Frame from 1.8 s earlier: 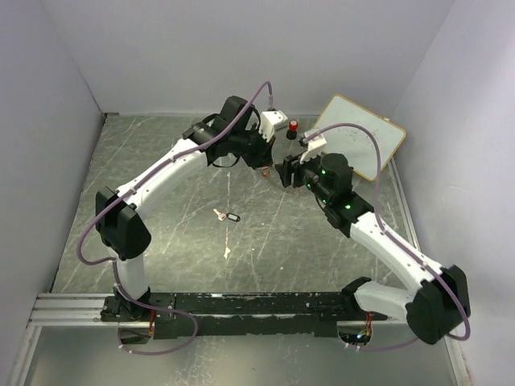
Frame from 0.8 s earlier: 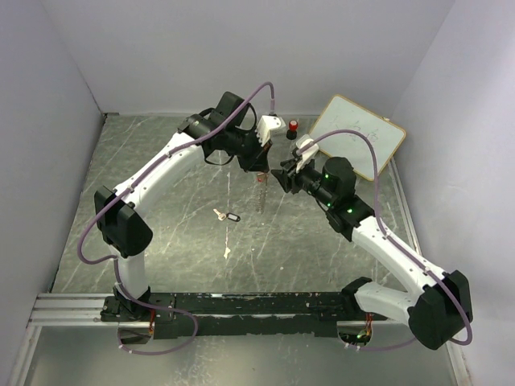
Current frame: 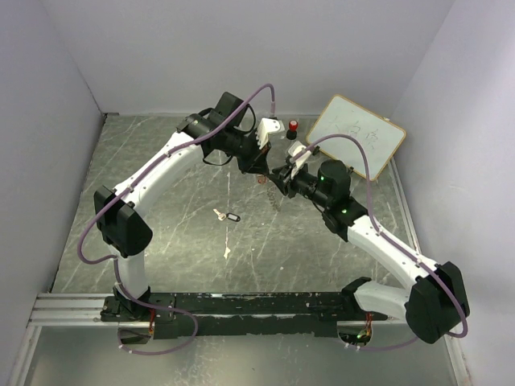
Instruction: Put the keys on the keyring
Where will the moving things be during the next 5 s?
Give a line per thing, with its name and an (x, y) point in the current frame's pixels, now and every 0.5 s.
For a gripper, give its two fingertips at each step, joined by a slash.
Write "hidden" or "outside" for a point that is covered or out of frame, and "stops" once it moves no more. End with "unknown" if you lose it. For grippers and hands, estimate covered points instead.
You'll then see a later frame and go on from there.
metal disc with small keyrings: (272, 192) (272, 195) (269, 195) (269, 200) (268, 194) (270, 190) (273, 179) (272, 173) stops
key with red tag: (262, 179) (262, 180) (262, 183) (262, 183) (258, 183) (260, 179) (267, 172) (270, 167) stops
robot's left gripper: (270, 174)/(270, 174) (271, 176)/(271, 176) (271, 176)/(271, 176) (271, 176)/(271, 176) (270, 176)/(270, 176) (271, 170)/(272, 175) (238, 141)/(249, 159) (242, 158)/(254, 175) (258, 161)/(266, 180) (268, 160)/(273, 179) (276, 168)/(276, 168)
robot's right gripper: (268, 174)/(272, 170) (271, 175)/(272, 174) (269, 179)/(278, 167) (265, 179)/(275, 165) (265, 177)/(266, 175) (267, 175)/(268, 173) (276, 167)/(278, 165) (277, 165)/(278, 163) stops

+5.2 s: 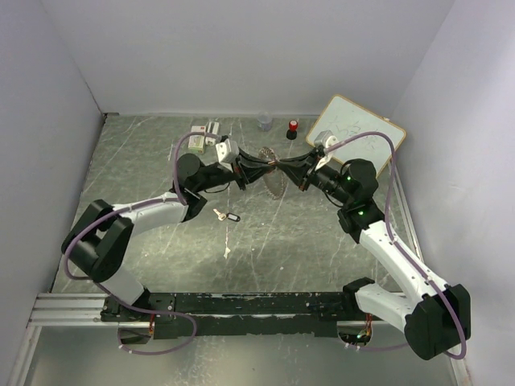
metal disc with small keyrings: (272, 173) (276, 173) (268, 174) (265, 187) (278, 190) (278, 194) (278, 197) (272, 199) (276, 195) (268, 198) (271, 192)
key with red tag: (271, 164) (270, 148) (268, 151) (272, 161) (272, 166) (273, 168) (274, 170) (274, 173) (274, 173) (273, 171) (270, 169)
robot's left gripper: (275, 167)/(275, 167) (272, 145)/(272, 145) (271, 154)/(271, 154) (272, 163)/(272, 163) (272, 167)/(272, 167) (274, 169)/(274, 169) (274, 173)/(274, 173) (274, 176)/(274, 176) (274, 175)/(274, 175) (274, 174)/(274, 174) (265, 171)/(265, 171)
robot's right gripper: (278, 161)/(279, 160) (289, 160)/(304, 148) (294, 162)/(310, 151) (289, 165)/(305, 153) (288, 171)/(300, 157) (282, 175)/(289, 163) (278, 176)/(283, 167) (274, 180)/(277, 173) (272, 178)/(273, 174) (273, 176)/(273, 175) (278, 171)/(279, 170)

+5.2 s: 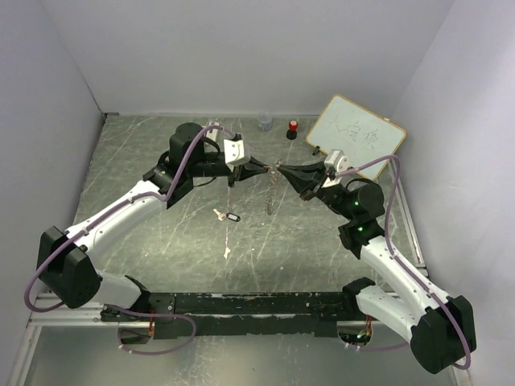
metal disc with small keyrings: (273, 188) (269, 184) (269, 181) (270, 186) (270, 193) (271, 198) (268, 203) (265, 196) (269, 191) stops
key with red tag: (268, 168) (270, 165) (269, 156) (270, 160) (272, 170) (272, 175) (272, 176) (272, 176) (271, 172) (270, 167) (270, 167)
robot's left gripper: (267, 169)/(267, 169) (273, 177)/(273, 177) (271, 151)/(271, 151) (272, 164)/(272, 164) (273, 173)/(273, 173) (272, 178)/(272, 178) (272, 178)/(272, 178) (272, 178)/(272, 178) (271, 172)/(271, 172) (269, 168)/(269, 168) (269, 167)/(269, 168)
robot's right gripper: (279, 166)/(280, 165) (281, 160)/(282, 159) (287, 161)/(305, 146) (286, 166)/(300, 153) (279, 176)/(289, 161) (272, 182)/(277, 170) (270, 183)/(272, 176) (270, 181)/(270, 179) (275, 179)/(275, 177) (278, 172)/(279, 171) (277, 171)/(278, 170)

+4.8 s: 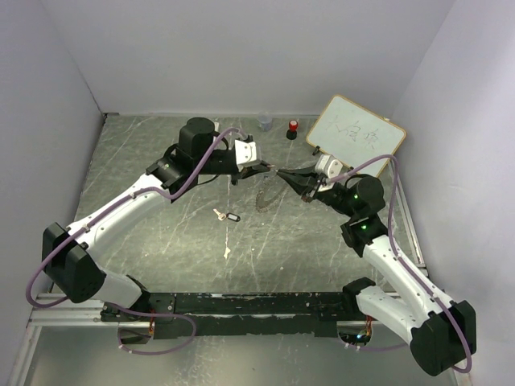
metal disc with small keyrings: (270, 191) (269, 192) (268, 192) (268, 192) (268, 192) (270, 192) (269, 192) (270, 189) (273, 184) (270, 199) (268, 206)
key with red tag: (270, 166) (270, 172) (269, 176) (268, 178) (269, 180) (270, 178) (270, 177) (267, 175) (258, 173) (258, 181) (259, 186)
robot's left gripper: (269, 168)/(269, 168) (268, 169)/(269, 174) (268, 174)/(269, 180) (269, 170)/(270, 179) (268, 169)/(269, 181) (269, 175)/(269, 175) (266, 171)/(266, 171) (265, 166)/(265, 166) (265, 163)/(265, 163) (267, 177)/(267, 177) (267, 181)/(267, 181)
robot's right gripper: (277, 171)/(278, 170) (276, 171)/(277, 169) (275, 169)/(275, 168) (273, 169)/(273, 167) (272, 172)/(273, 171) (273, 172)/(274, 171) (277, 170)/(277, 169) (278, 170)/(283, 163) (281, 166)/(289, 156) (277, 176)/(284, 162) (271, 185)/(274, 174)

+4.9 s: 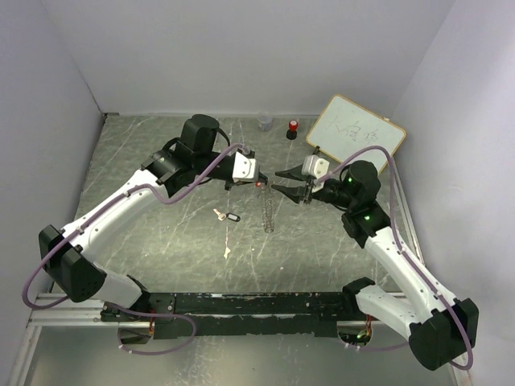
metal disc with small keyrings: (268, 206) (265, 204) (269, 199) (270, 197) (270, 196) (271, 194) (268, 193) (269, 193) (273, 192) (273, 194) (271, 197)
key with red tag: (259, 186) (258, 186) (260, 188) (265, 186) (270, 182) (272, 181) (270, 179) (270, 178) (271, 179) (272, 177) (273, 175)
robot's left gripper: (267, 181)/(267, 181) (268, 181)/(268, 181) (267, 181)/(267, 181) (266, 180)/(266, 180) (263, 181)/(263, 181) (258, 168)/(259, 182) (265, 167)/(266, 180) (267, 170)/(268, 179) (270, 176)/(270, 177) (271, 175)/(271, 175) (275, 176)/(275, 176)
robot's right gripper: (271, 184)/(275, 173) (268, 187)/(269, 181) (270, 184)/(270, 182) (274, 177)/(275, 175) (275, 173)/(276, 171) (275, 172)/(276, 171) (273, 173)/(273, 171) (272, 173)/(273, 172) (272, 173)/(272, 172) (272, 171)/(273, 169) (275, 168)/(276, 167)

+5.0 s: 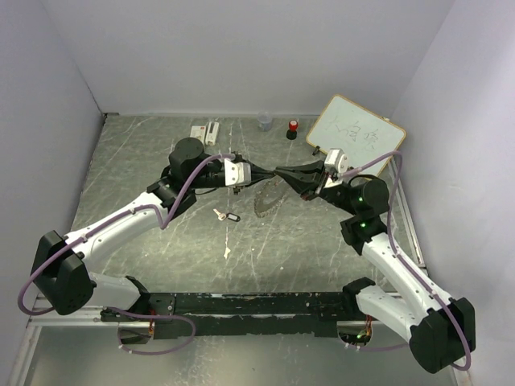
metal disc with small keyrings: (271, 197) (277, 191) (269, 193) (264, 194) (260, 200) (264, 212) (260, 210) (253, 207) (252, 198) (255, 187) (257, 188)
key with red tag: (273, 175) (272, 175) (266, 180) (264, 181) (262, 185) (262, 190) (259, 192) (251, 194) (250, 181) (252, 165) (250, 164)
robot's left gripper: (275, 176)/(275, 176) (273, 173)/(273, 173) (271, 175)/(271, 175) (264, 177)/(264, 177) (261, 186)/(261, 186) (261, 188)/(261, 188) (261, 188)/(261, 188) (261, 186)/(261, 186) (255, 181)/(255, 181) (254, 177)/(254, 177) (256, 176)/(256, 176)
robot's right gripper: (276, 168)/(277, 167) (284, 170)/(293, 157) (282, 172)/(289, 161) (276, 186)/(280, 174) (272, 195)/(274, 182) (266, 193)/(267, 183) (262, 190)/(262, 185) (259, 188)/(259, 186) (259, 176)/(259, 175) (263, 167)/(263, 166) (263, 163)/(264, 162)

